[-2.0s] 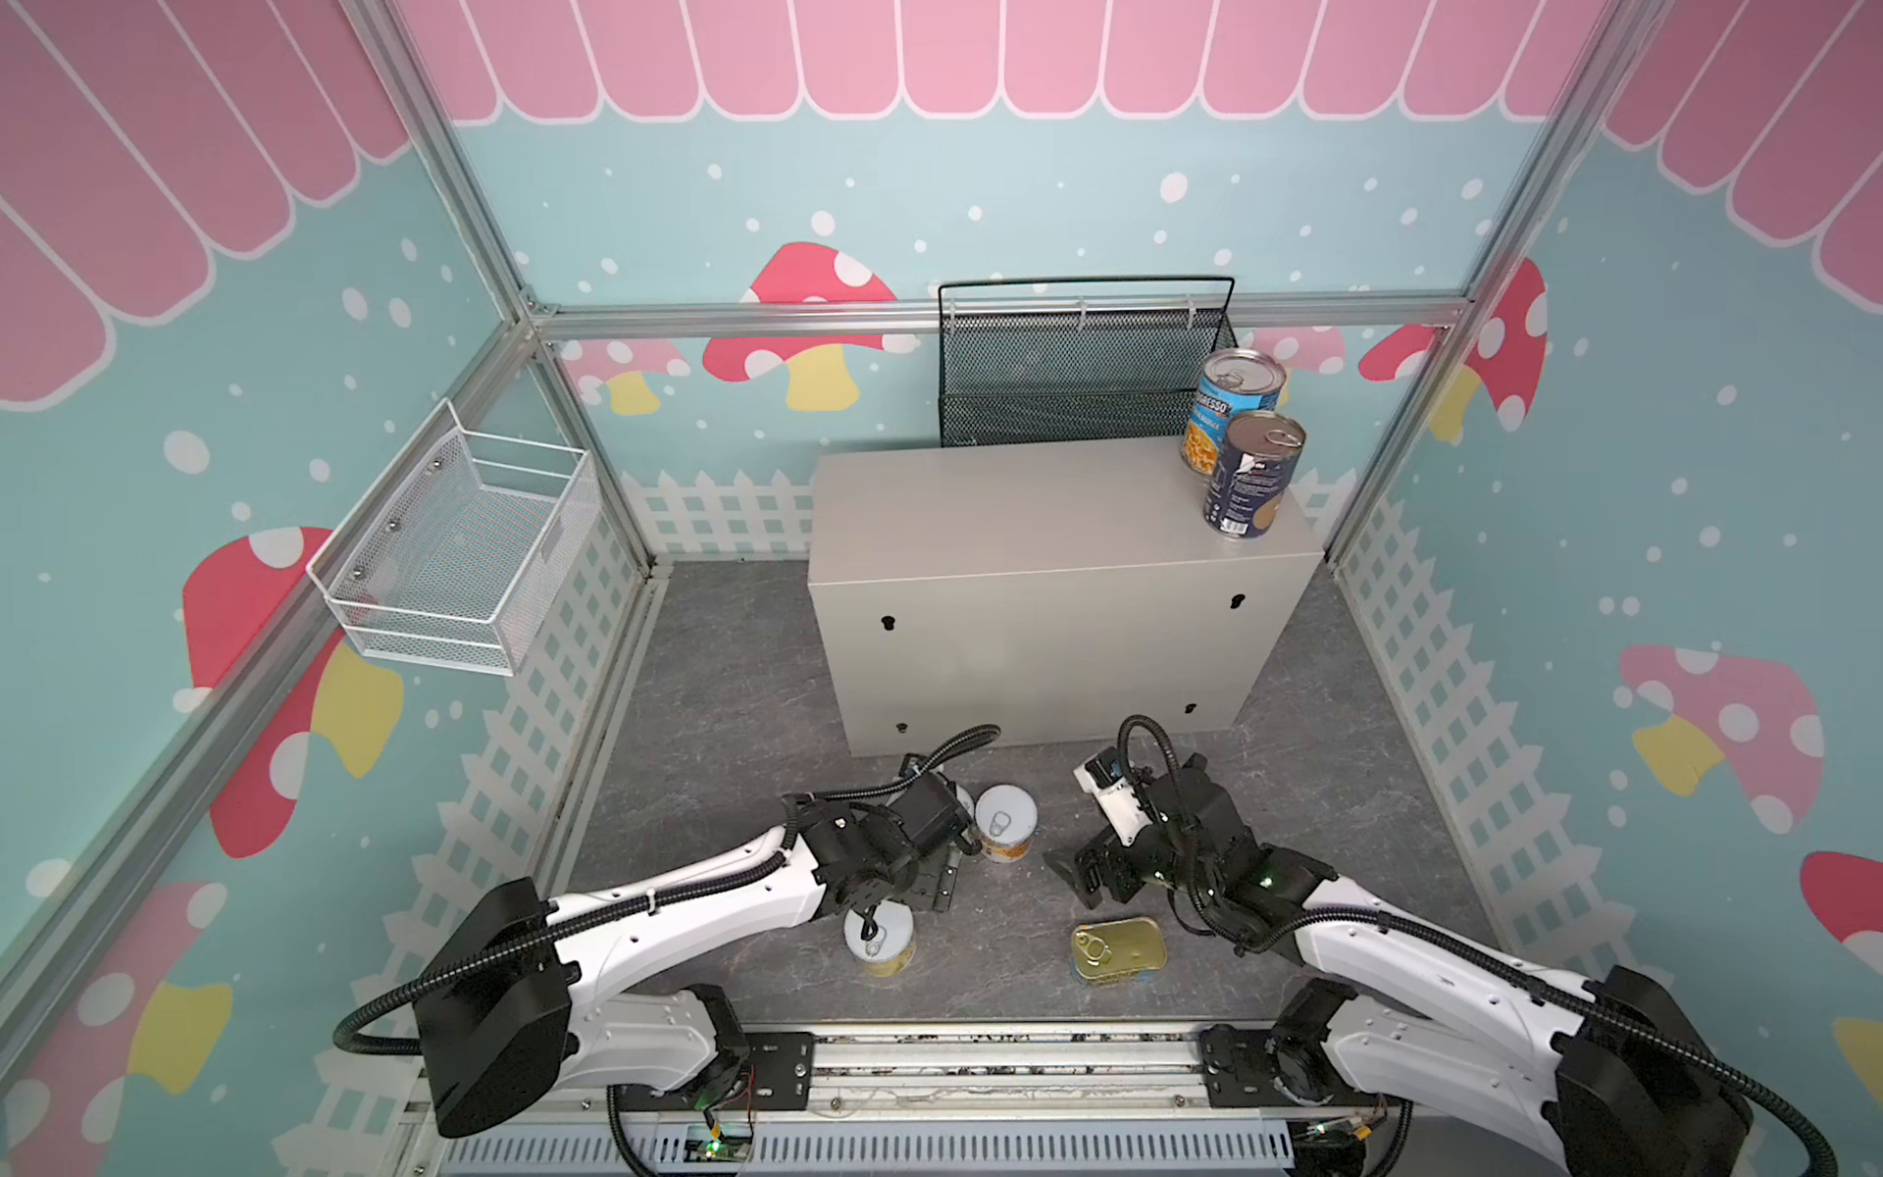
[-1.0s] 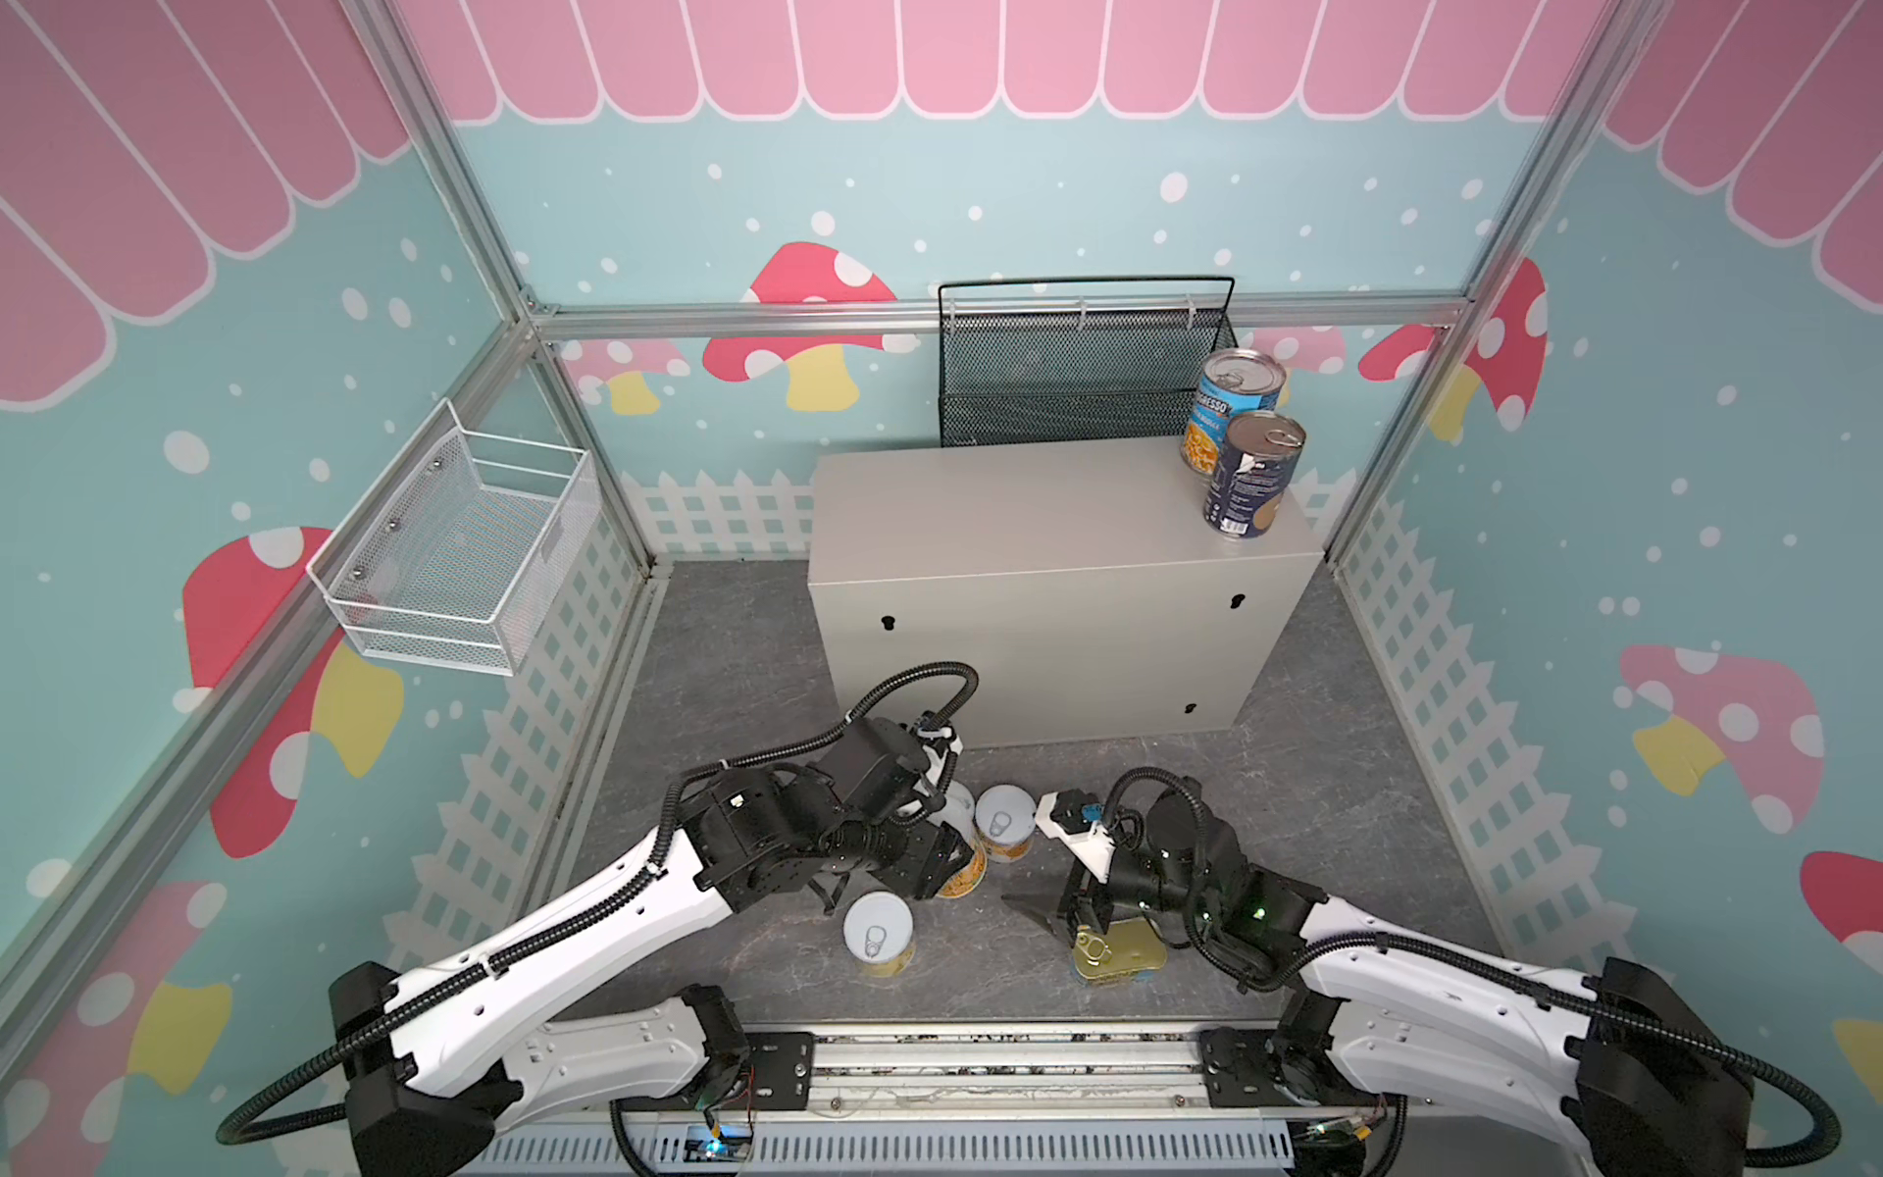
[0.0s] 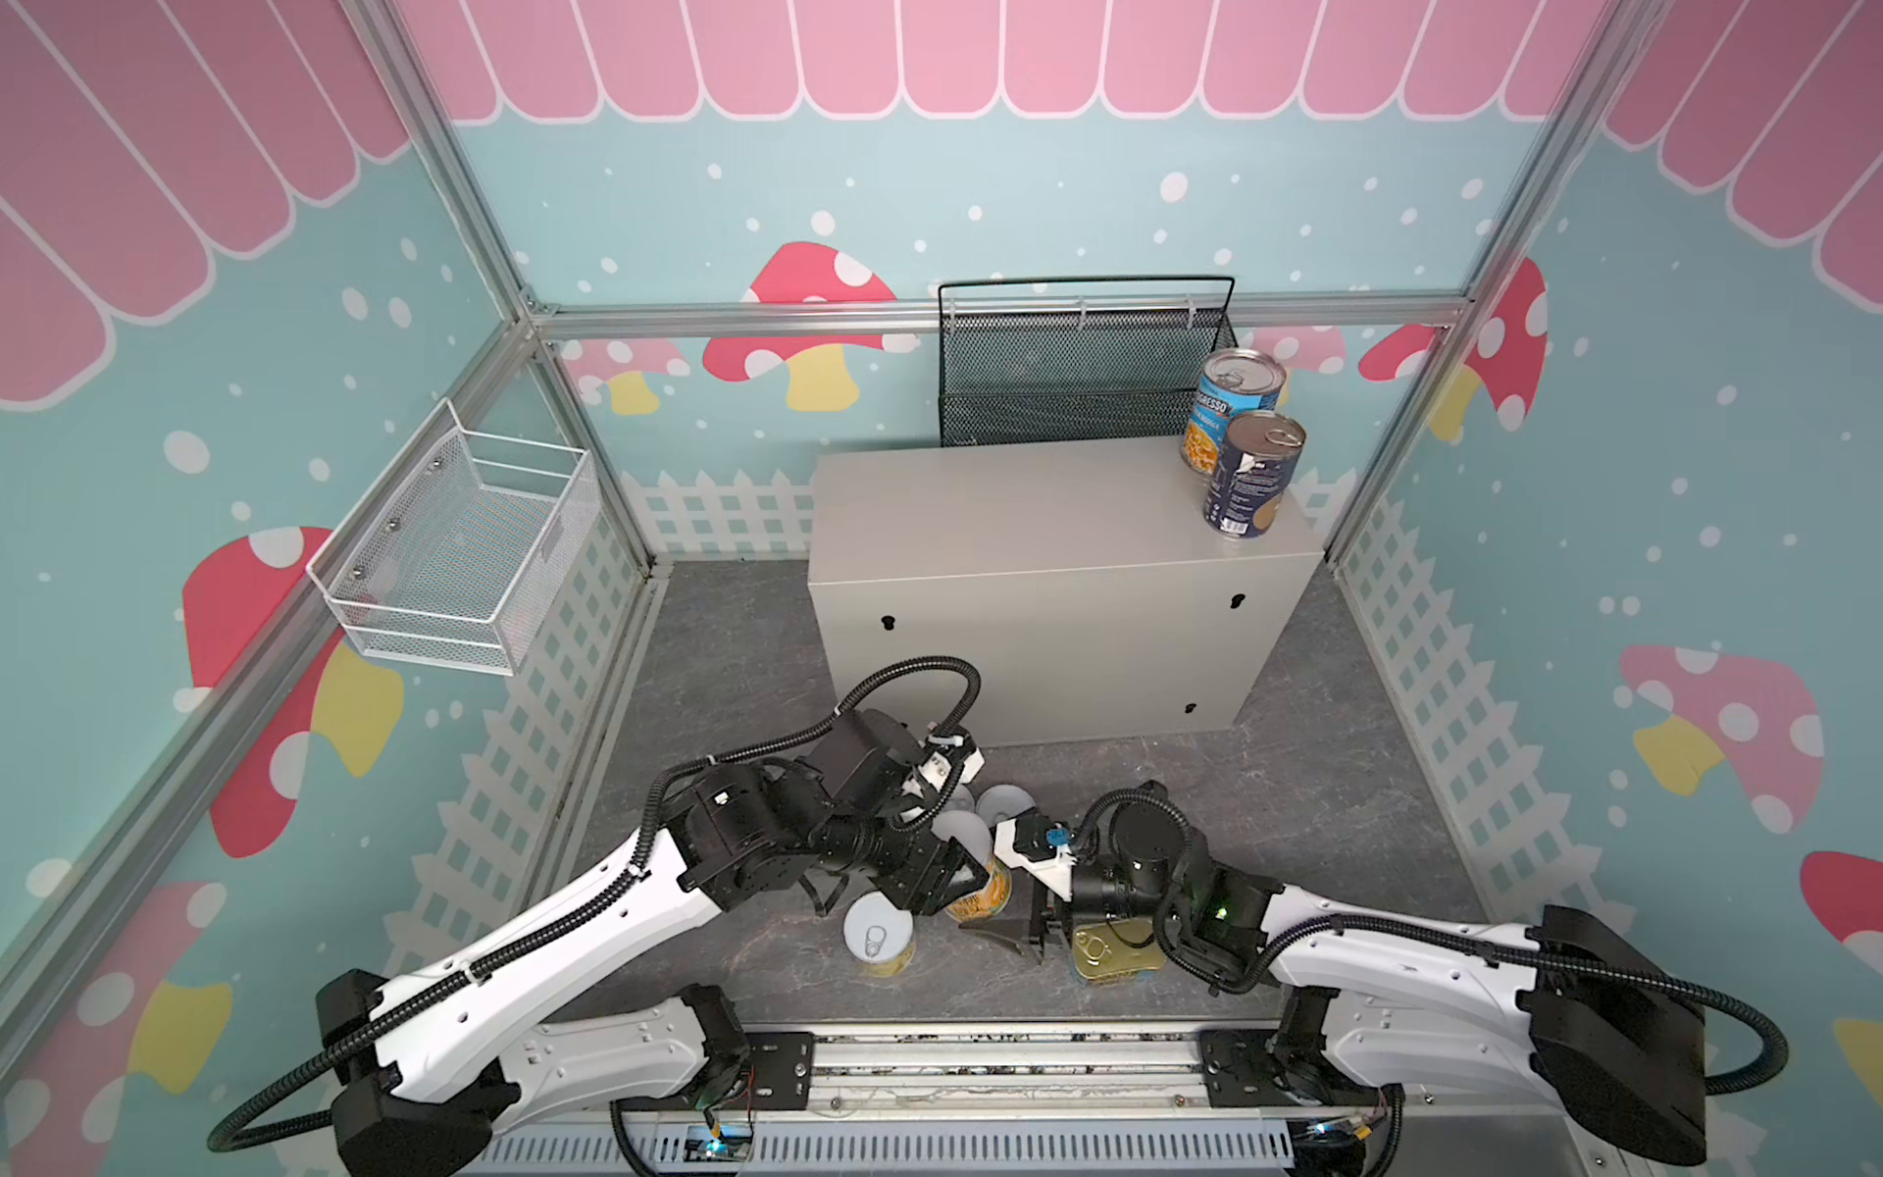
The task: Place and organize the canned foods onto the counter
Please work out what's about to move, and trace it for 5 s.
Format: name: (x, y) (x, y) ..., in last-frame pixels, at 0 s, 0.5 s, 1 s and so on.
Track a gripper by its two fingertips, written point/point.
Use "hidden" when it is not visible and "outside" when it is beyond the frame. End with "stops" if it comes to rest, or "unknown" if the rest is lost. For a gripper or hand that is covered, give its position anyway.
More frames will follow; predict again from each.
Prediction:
orange and green can with plastic lid: (971, 871) (971, 868) (969, 858) (969, 846) (977, 833) (980, 830) (982, 827) (990, 808) (1024, 686) (1103, 555) (1133, 486)
robot's left gripper: (935, 836)/(978, 875) (937, 834)/(979, 874) (950, 807)/(998, 860) (954, 789)/(1004, 852) (957, 790)/(1006, 857) (969, 789)/(1016, 857) (983, 793)/(1020, 845) (982, 778)/(1023, 828) (1006, 647)/(1055, 693) (1081, 510)/(1138, 554) (1113, 442)/(1168, 482)
robot's right gripper: (962, 926)/(973, 840) (959, 915)/(969, 846) (958, 909)/(966, 841) (957, 897)/(965, 833) (968, 888)/(977, 823) (971, 888)/(979, 821) (971, 887)/(980, 820) (974, 864)/(998, 772) (1070, 756)/(1141, 688) (1214, 681)/(1325, 666) (1239, 681)/(1346, 670)

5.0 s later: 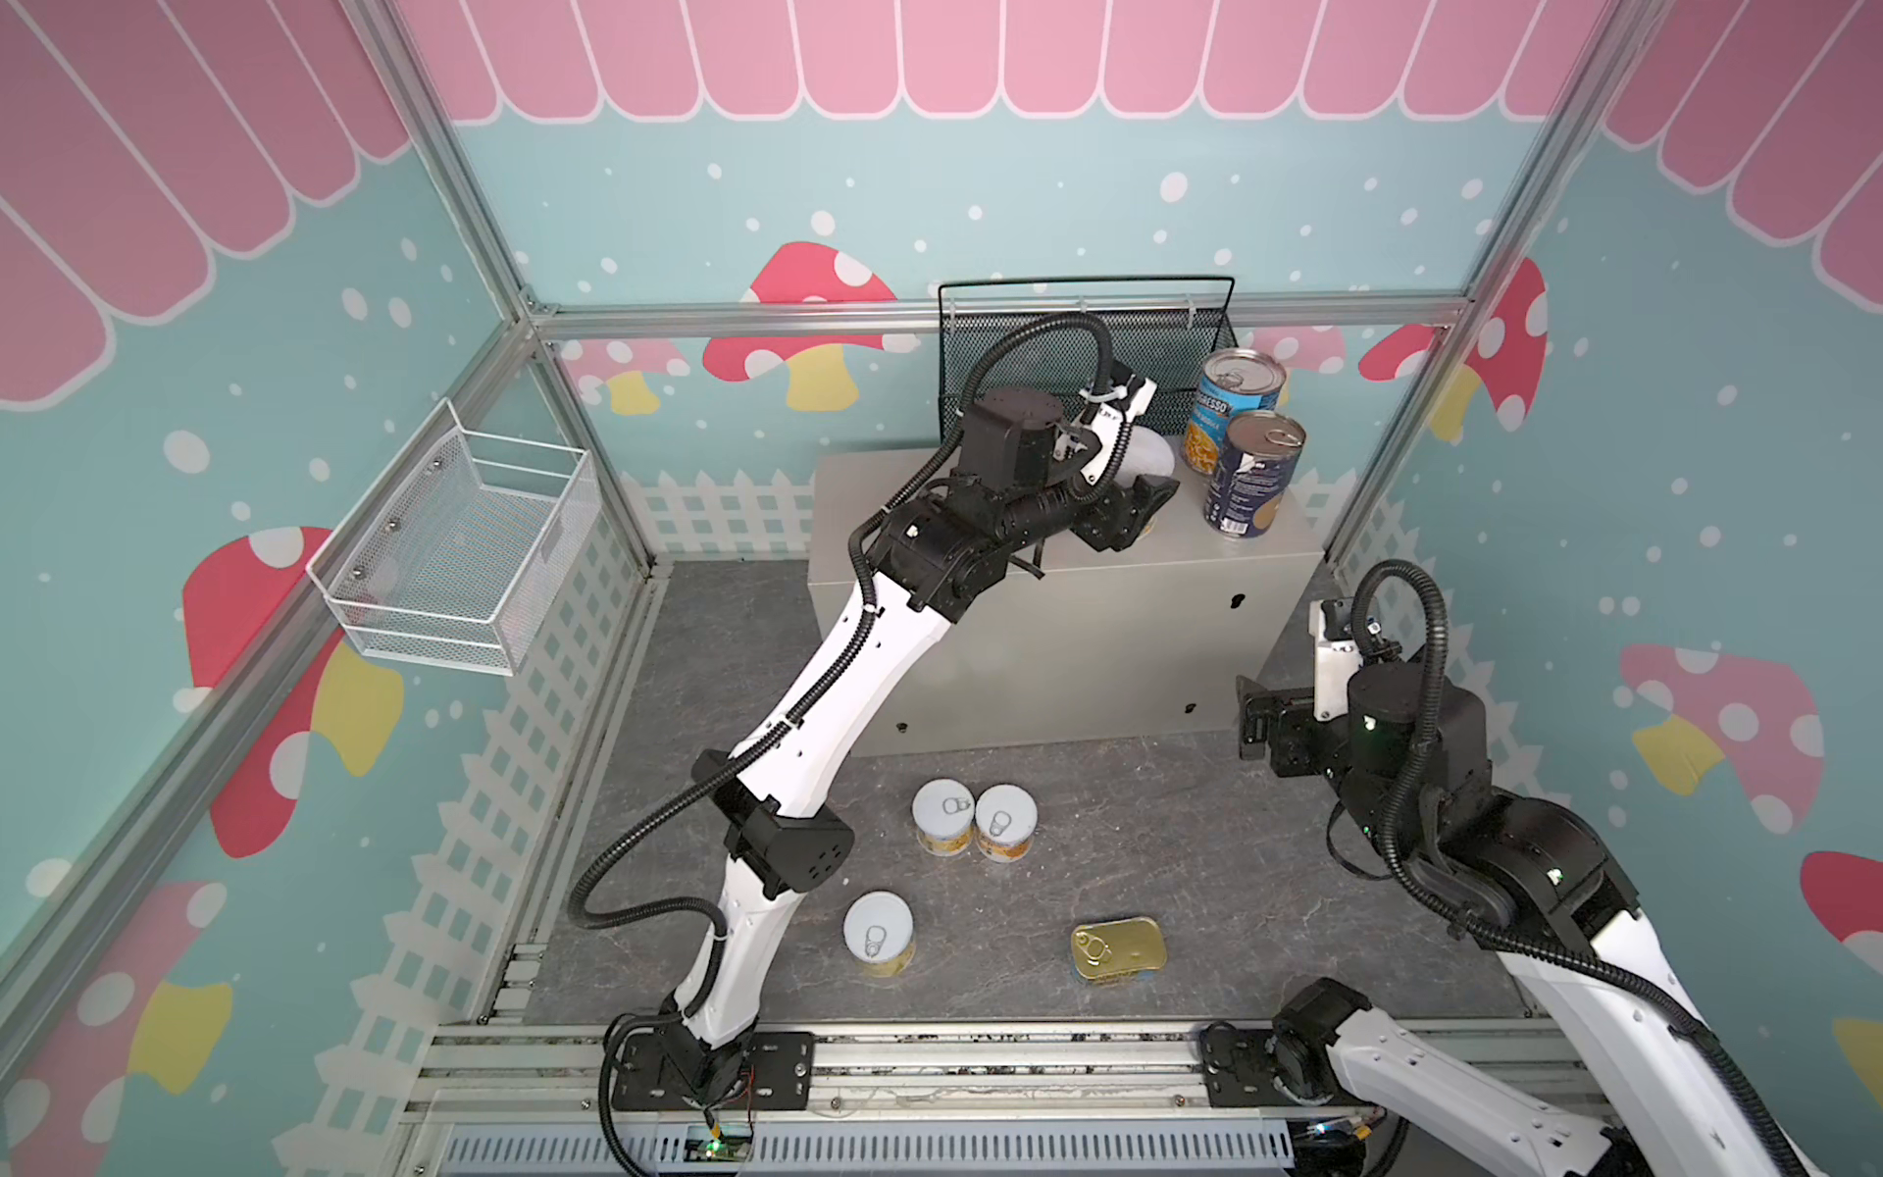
orange and green can with plastic lid: (1133, 486) (1109, 474) (1121, 471) (1119, 476) (1118, 480) (1118, 480) (1122, 477) (1140, 466) (1145, 455) stops
robot's left gripper: (1113, 442)/(1168, 482) (1093, 433)/(1144, 463) (1104, 431)/(1156, 461) (1110, 412)/(1172, 449) (1091, 430)/(1157, 470) (1090, 437)/(1138, 465) (1085, 469)/(1139, 500) (1106, 454)/(1149, 476) (1110, 439)/(1164, 464) stops
robot's right gripper: (1239, 681)/(1346, 670) (1187, 662)/(1280, 629) (1165, 679)/(1247, 634) (1189, 697)/(1274, 652) (1222, 714)/(1316, 679) (1214, 728)/(1306, 707) stops

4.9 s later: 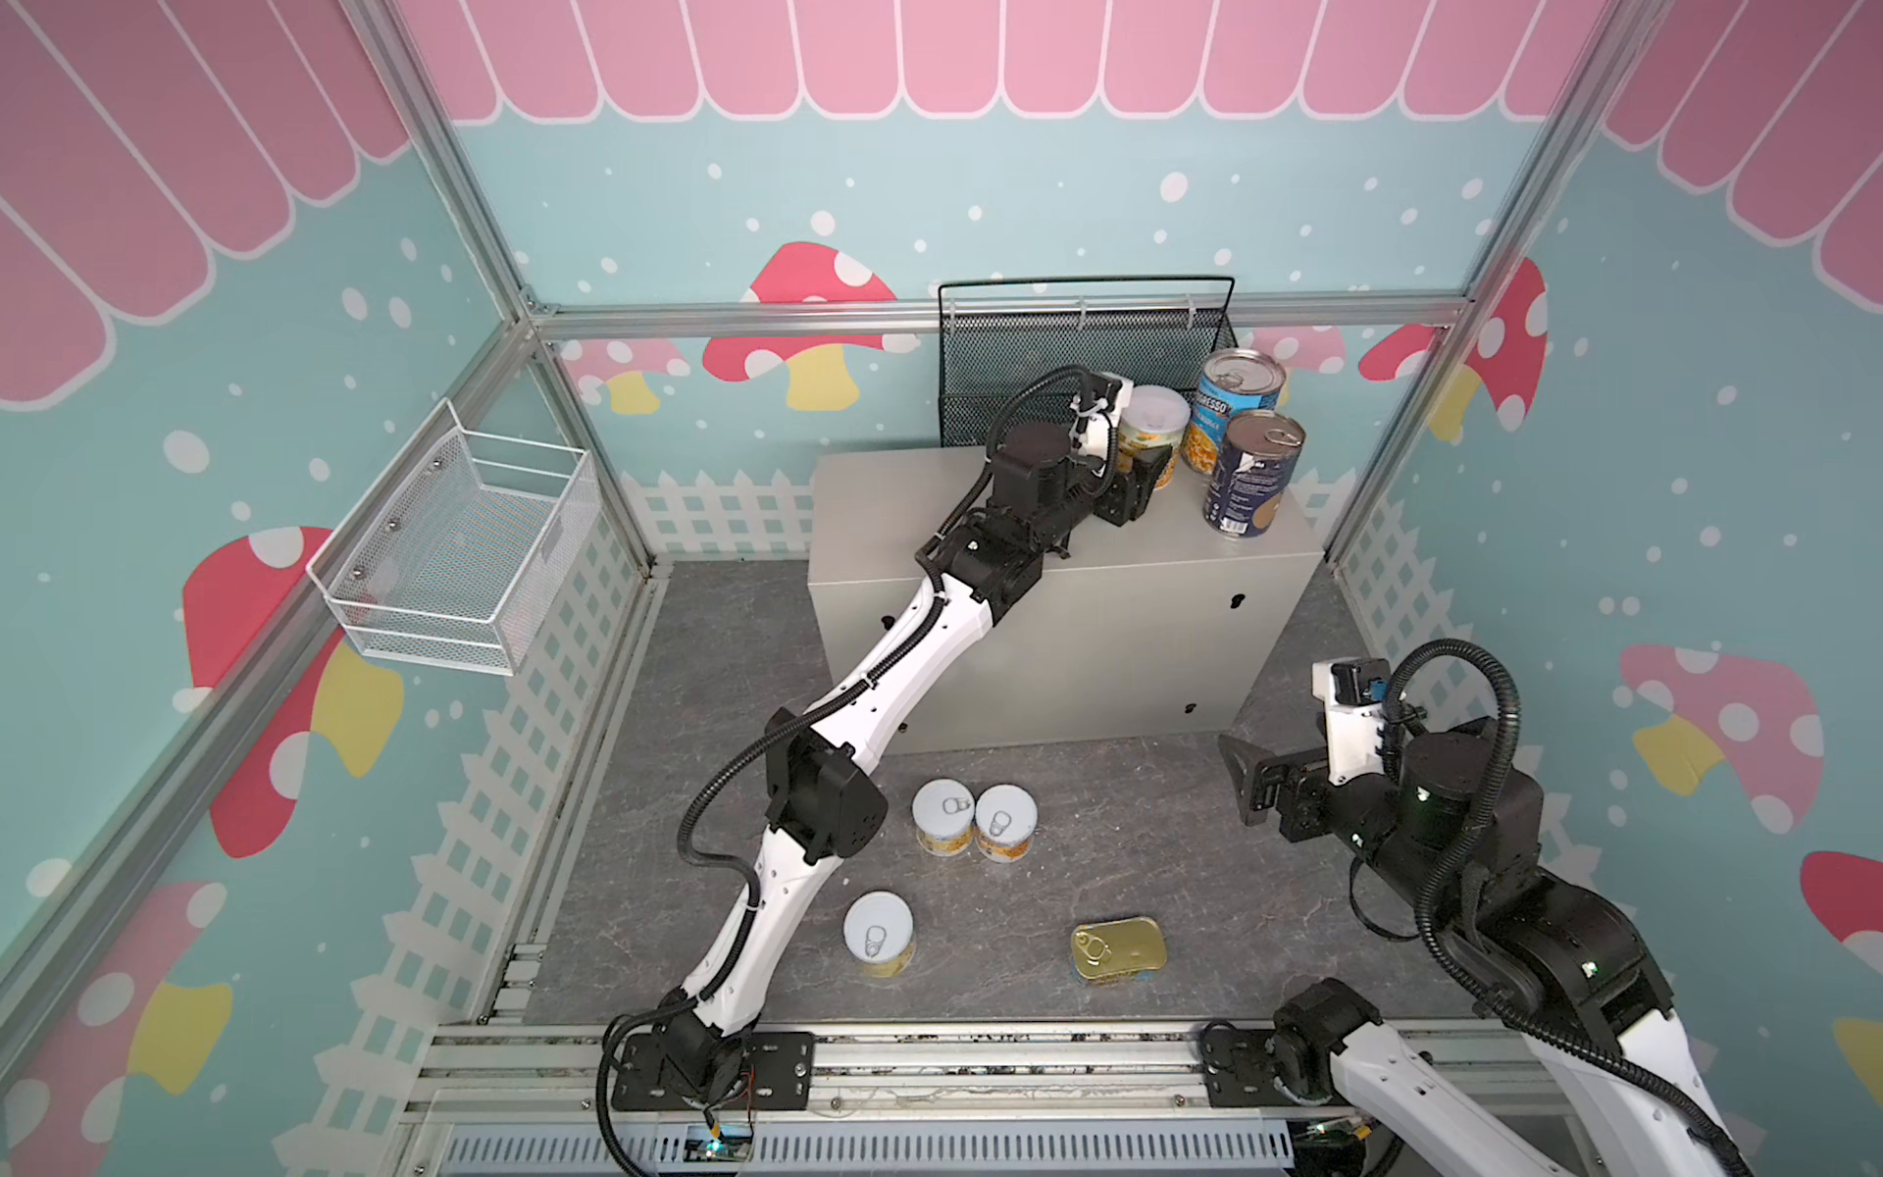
robot's left gripper: (1117, 428)/(1166, 450) (1116, 425)/(1166, 446) (1115, 424)/(1164, 445) (1115, 423)/(1166, 446) (1104, 422)/(1172, 453) (1055, 470)/(1127, 506) (916, 599)/(996, 637) (838, 793)/(917, 815) (826, 899)/(910, 915) (837, 935)/(918, 950) (843, 935)/(917, 947)
robot's right gripper: (1223, 739)/(1314, 718) (1225, 741)/(1317, 721) (1227, 743)/(1319, 723) (1229, 744)/(1322, 724) (1230, 745)/(1323, 725) (1231, 751)/(1323, 727) (1200, 747)/(1283, 705) (1141, 751)/(1204, 693) (1115, 771)/(1168, 712) (1076, 812)/(1115, 746) (1052, 845)/(1094, 778)

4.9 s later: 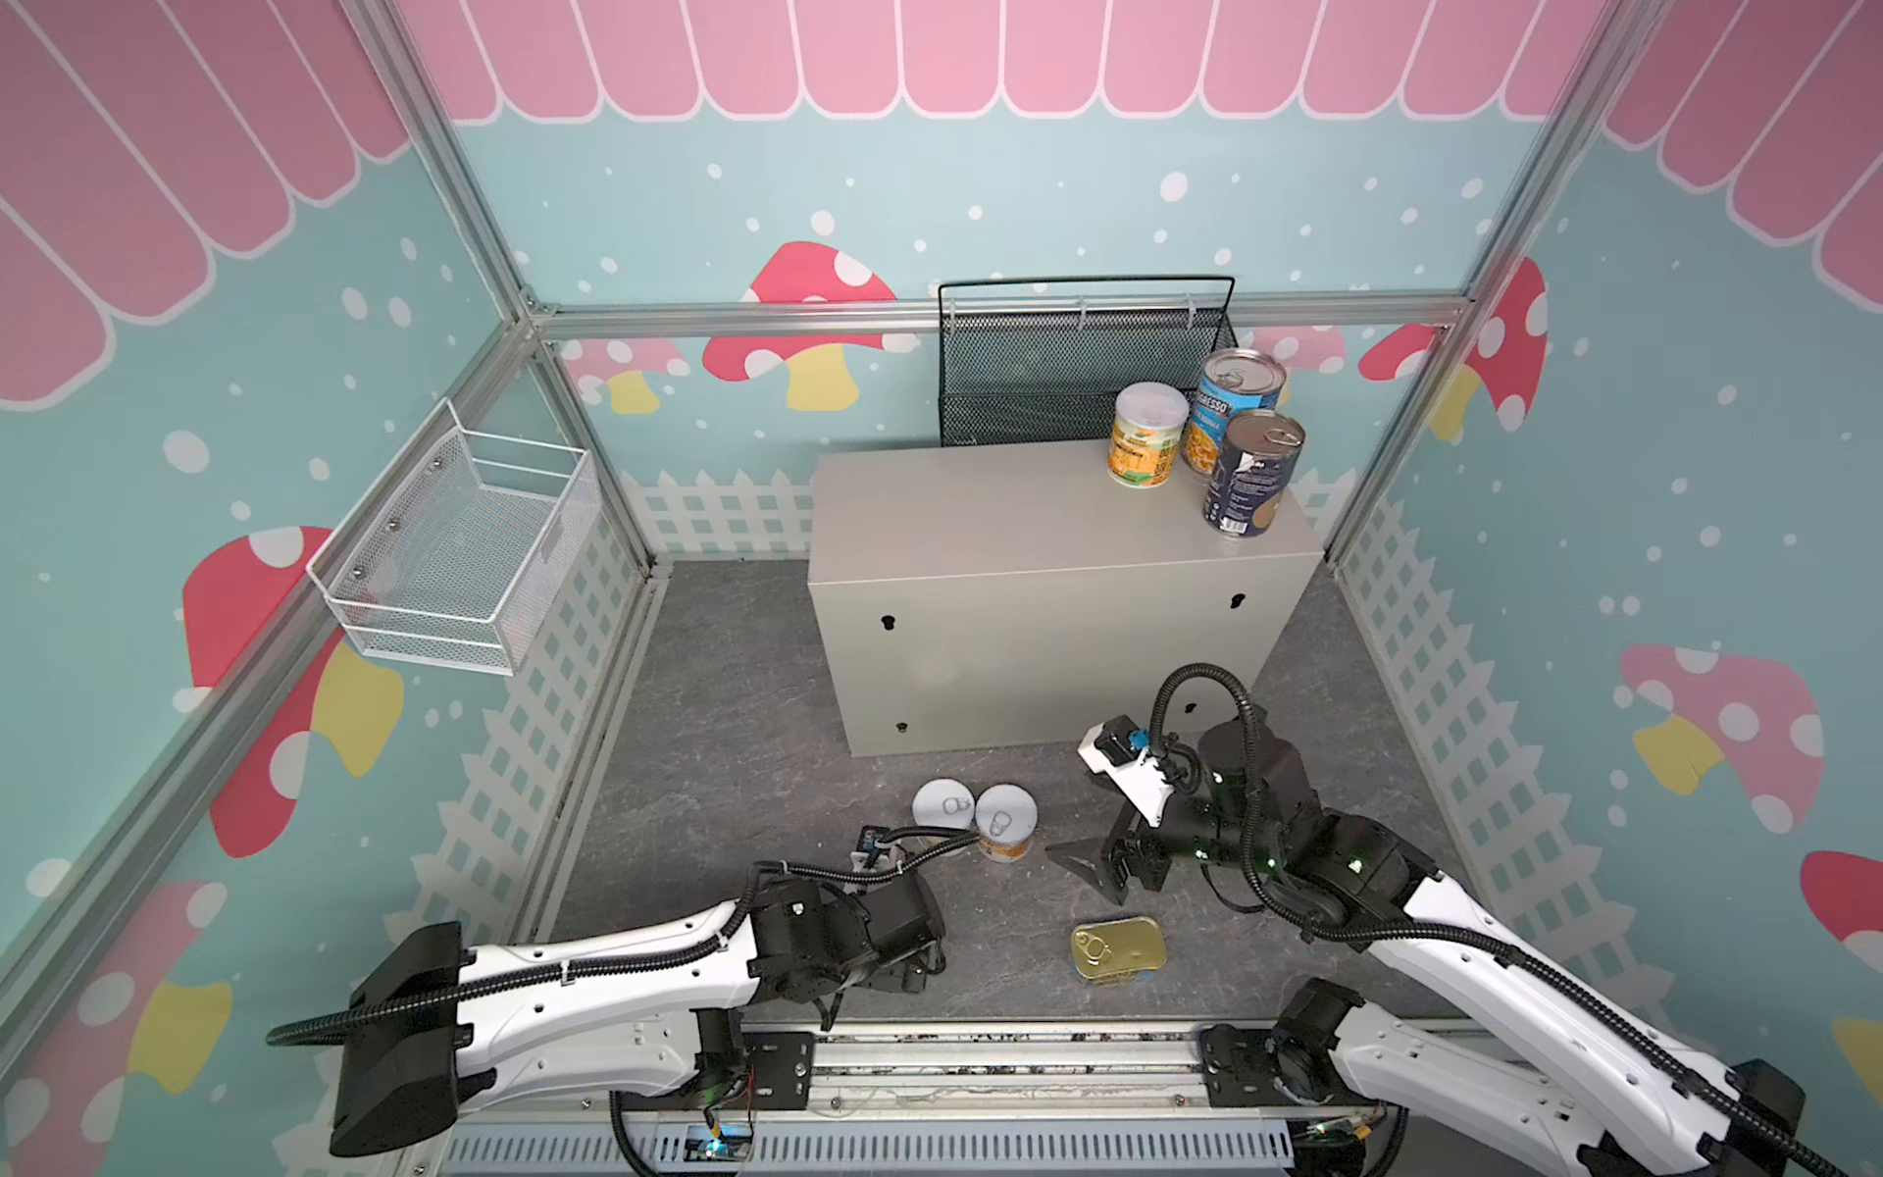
yellow can with pull tab: hidden hidden hidden (941, 807) (966, 688) (1000, 580) (1009, 533) stops
robot's left gripper: (844, 937)/(920, 949) (845, 928)/(912, 938) (848, 908)/(909, 920) (899, 783)/(960, 811) (913, 630)/(978, 664) (971, 551)/(1033, 589) (980, 510)/(1039, 543) (991, 505)/(1054, 540) (1000, 483)/(1065, 517) (988, 459)/(1063, 495) (833, 495)/(918, 526)
robot's right gripper: (1049, 851)/(1087, 779) (1059, 837)/(1108, 775) (1071, 816)/(1129, 759) (1112, 777)/(1185, 727) (1122, 782)/(1193, 727) (1127, 789)/(1192, 721) (1114, 761)/(1179, 691) (1112, 752)/(1180, 686) (1106, 743)/(1175, 680) (1057, 692)/(1128, 634) (992, 578)/(1072, 536)

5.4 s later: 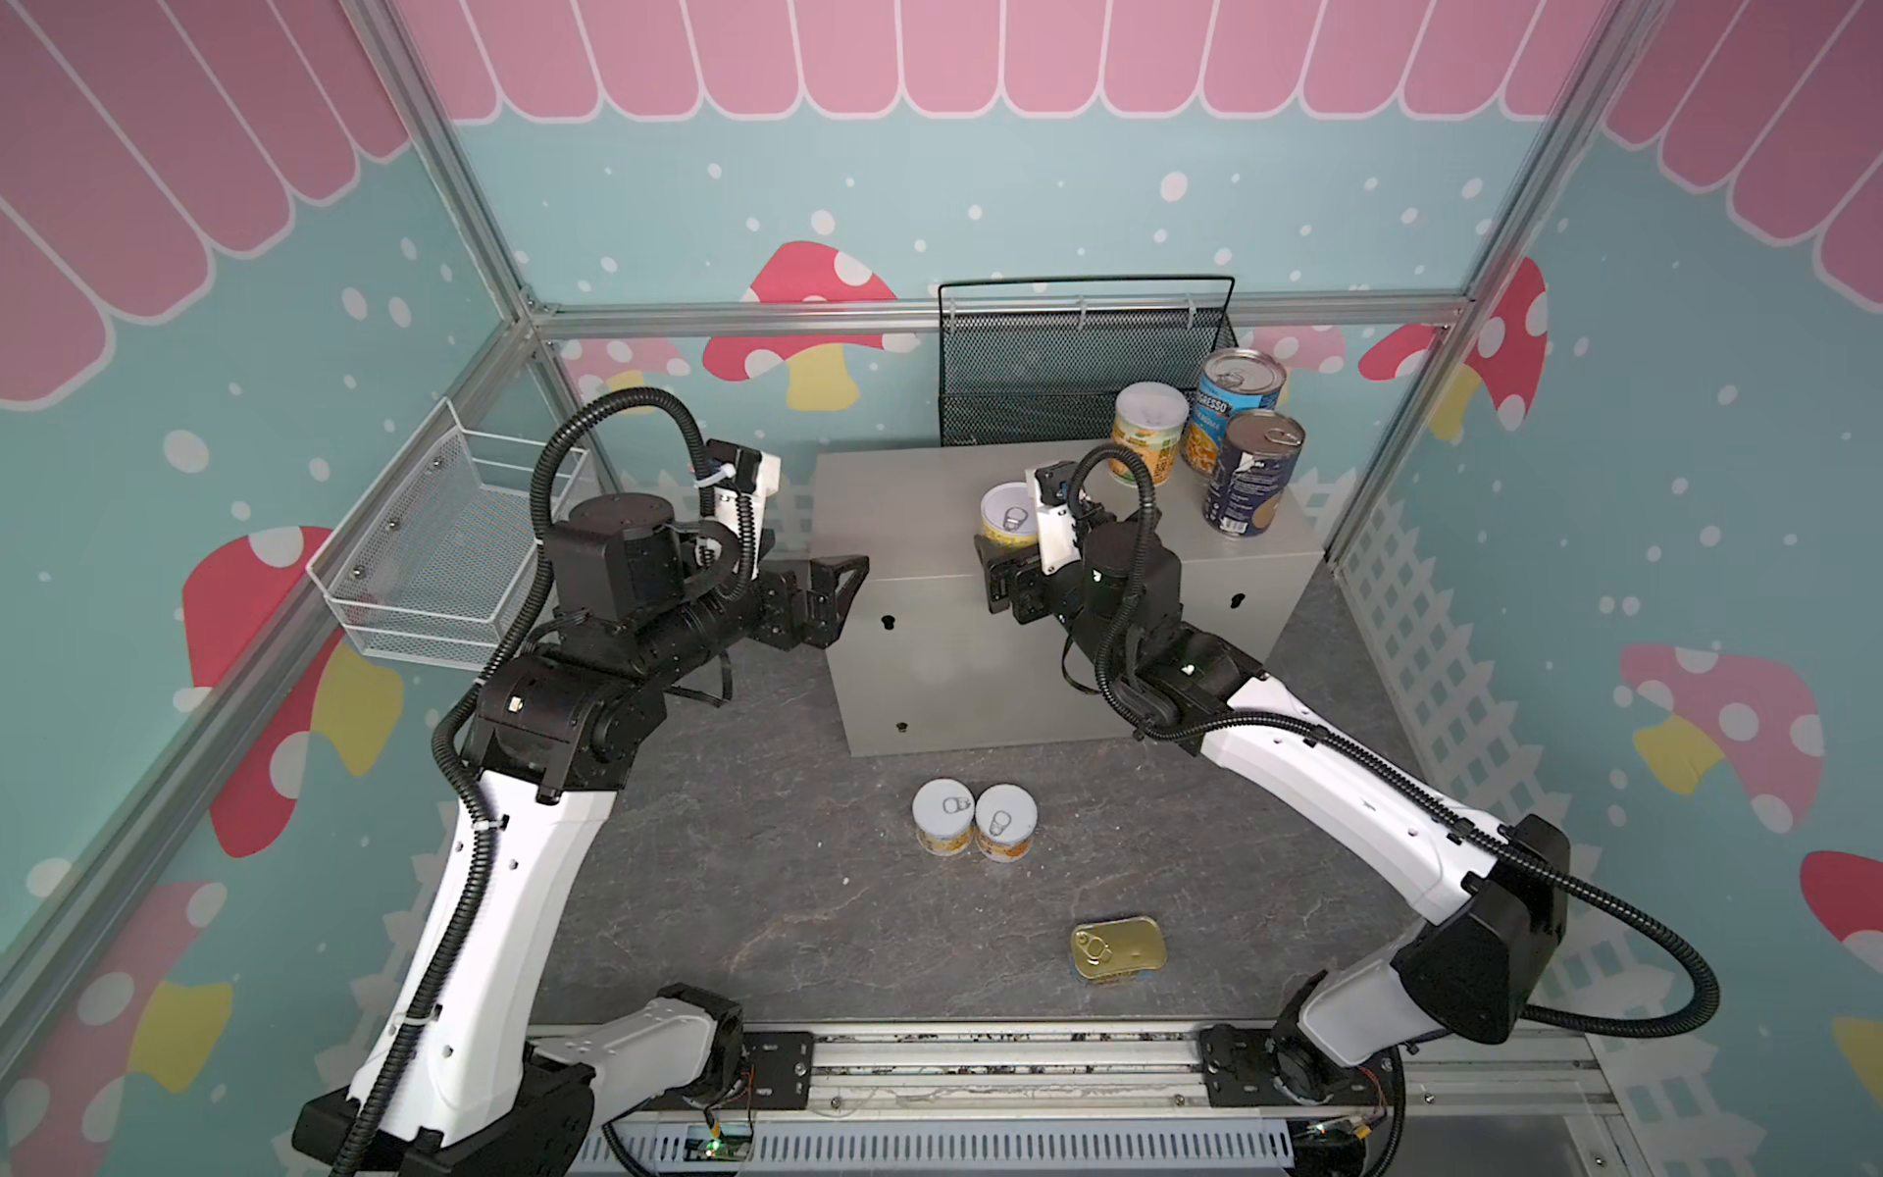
yellow can with pull tab: (1015, 533) (1071, 518) (1124, 515) (1127, 515) (1128, 514) (1134, 512) (1140, 507) (1143, 497) (1148, 488) stops
robot's left gripper: (777, 538)/(864, 564) (793, 546)/(876, 571) (857, 549)/(933, 574) (976, 525)/(1043, 554) (1069, 500)/(1135, 532) (1100, 497)/(1163, 531) (1104, 499)/(1160, 528) (1112, 483)/(1168, 510) (1115, 474)/(1172, 500) (1122, 477)/(1178, 504) (1126, 486)/(1181, 514)
robot's right gripper: (979, 538)/(1059, 510) (1040, 521)/(1109, 509) (1078, 519)/(1168, 507) (1188, 609)/(1286, 597) (1245, 713)/(1345, 698) (1268, 726)/(1370, 713) (1273, 734)/(1376, 721) stops

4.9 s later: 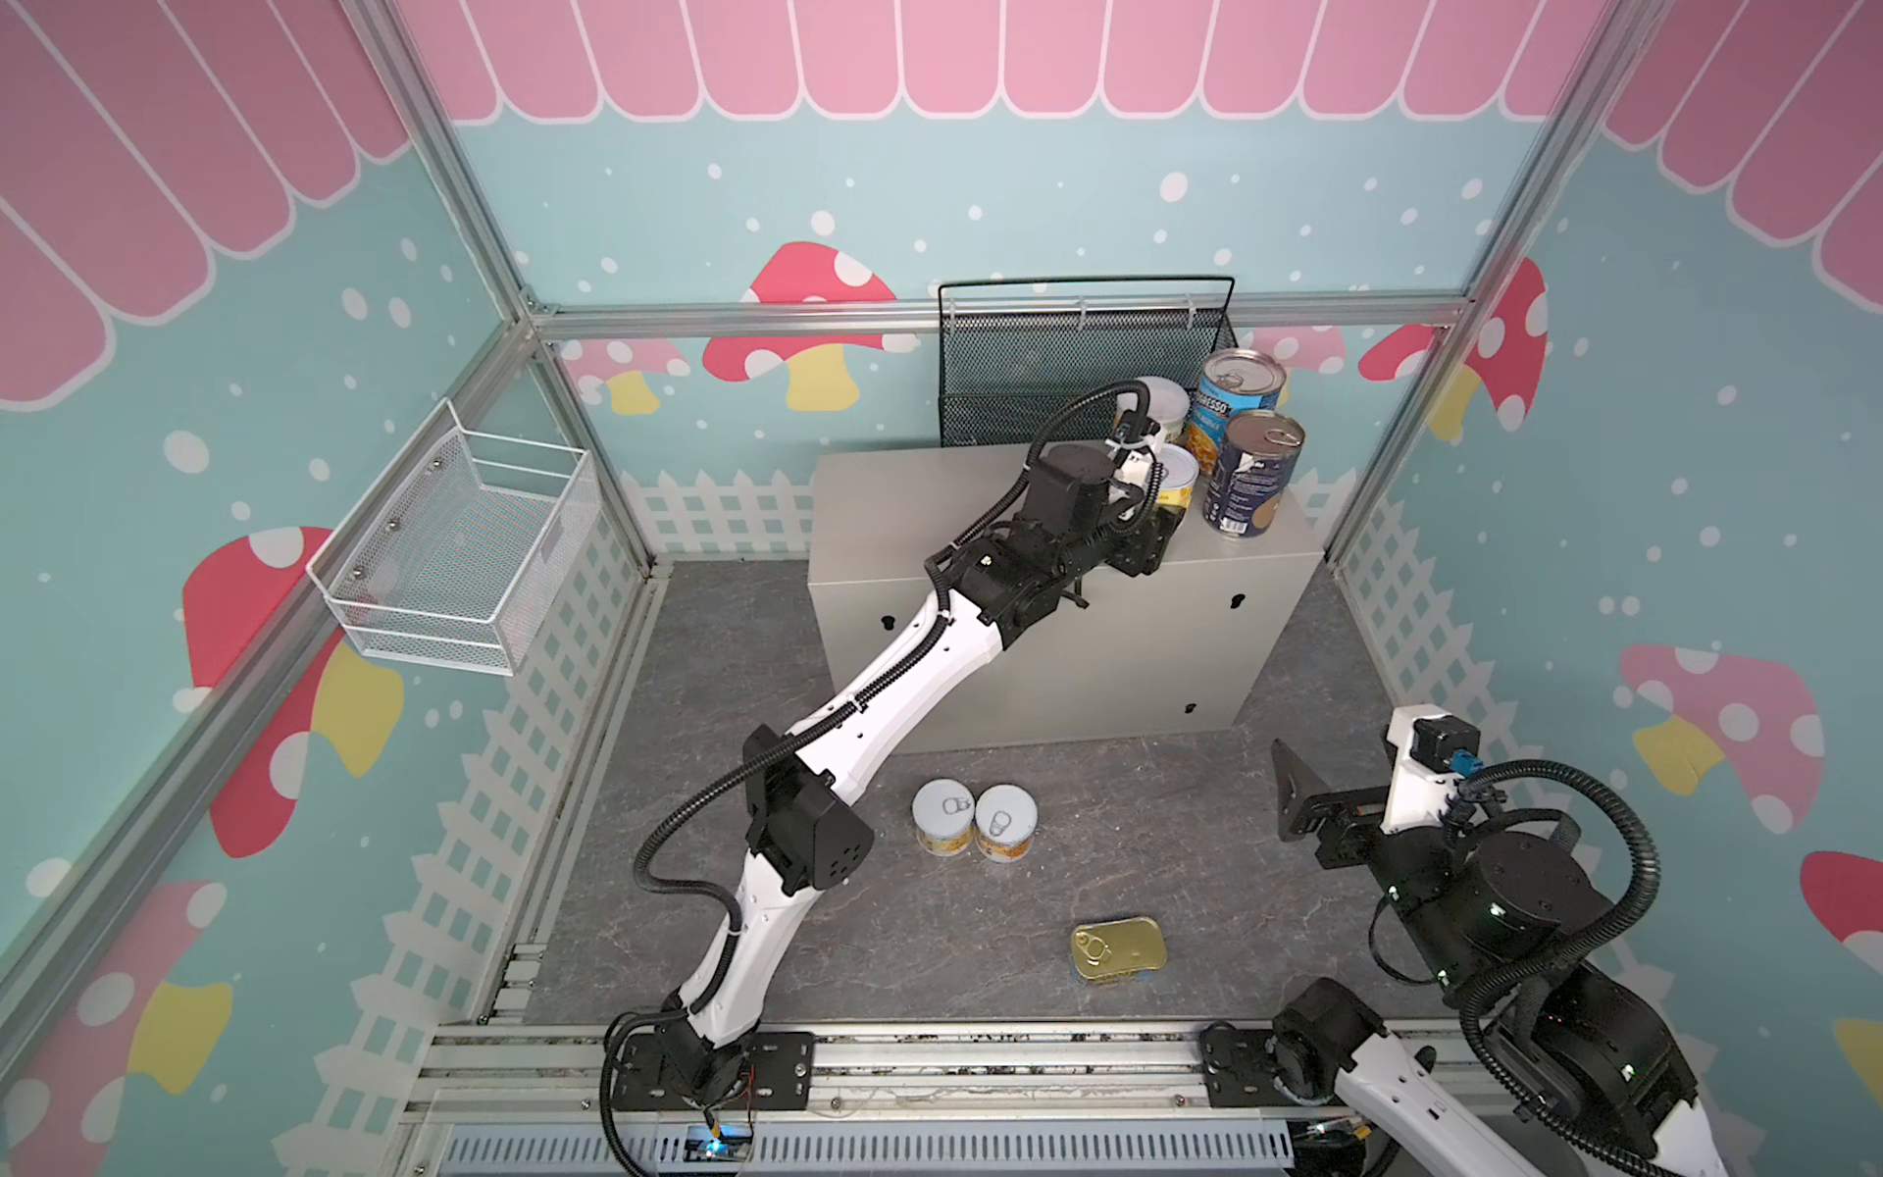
robot's left gripper: (1126, 485)/(1181, 513) (1129, 488)/(1183, 515) (1130, 492)/(1184, 520) (1127, 493)/(1182, 523) (1127, 493)/(1183, 522) (1121, 494)/(1190, 531) (1057, 530)/(1133, 575) (902, 661)/(982, 702) (946, 551)/(1034, 590) (1024, 498)/(1106, 529) (1030, 488)/(1112, 514)
robot's right gripper: (1276, 742)/(1379, 729) (1277, 745)/(1380, 732) (1279, 748)/(1383, 735) (1278, 749)/(1381, 736) (1278, 749)/(1381, 736) (1278, 749)/(1381, 736) (1270, 753)/(1371, 739) (1197, 754)/(1286, 729) (1182, 746)/(1268, 719) (1213, 750)/(1302, 725) (1232, 745)/(1324, 722)

